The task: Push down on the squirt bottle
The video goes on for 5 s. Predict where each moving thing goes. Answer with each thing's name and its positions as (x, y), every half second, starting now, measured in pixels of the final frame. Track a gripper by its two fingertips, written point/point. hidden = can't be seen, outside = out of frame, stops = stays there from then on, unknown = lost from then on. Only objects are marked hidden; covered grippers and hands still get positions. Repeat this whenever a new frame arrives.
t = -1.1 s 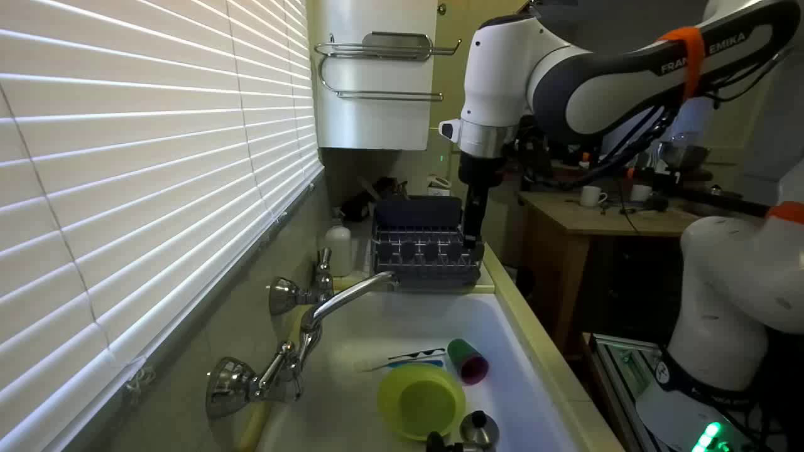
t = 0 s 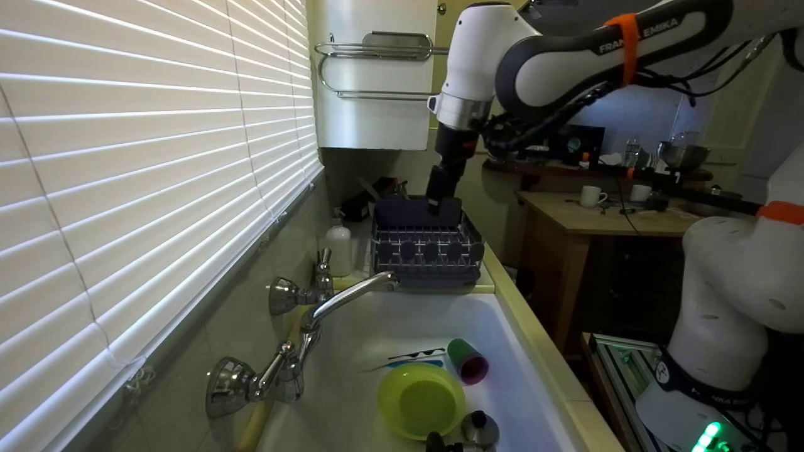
gripper: (448, 198)/(435, 214) (411, 176)/(390, 186) (407, 174)/(384, 183) (363, 173)/(347, 176) (338, 186)/(337, 187) (339, 194)/(338, 194) (339, 199)/(339, 199) (336, 203)/(336, 203) stops

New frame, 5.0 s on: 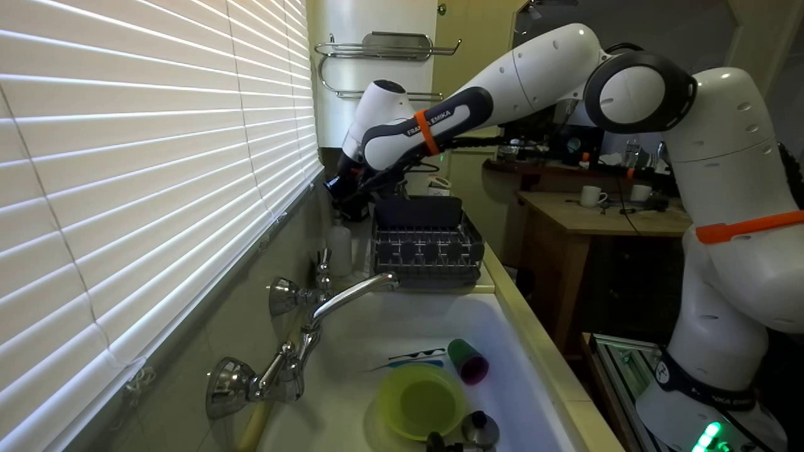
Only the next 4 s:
gripper: (336, 206)/(336, 206) (336, 207)/(335, 207) (336, 208)/(335, 208) (339, 206)/(338, 207) (339, 205)/(339, 205) (338, 203)/(338, 203) (340, 198)/(336, 199) (370, 187)/(352, 191) (430, 184)/(415, 194)

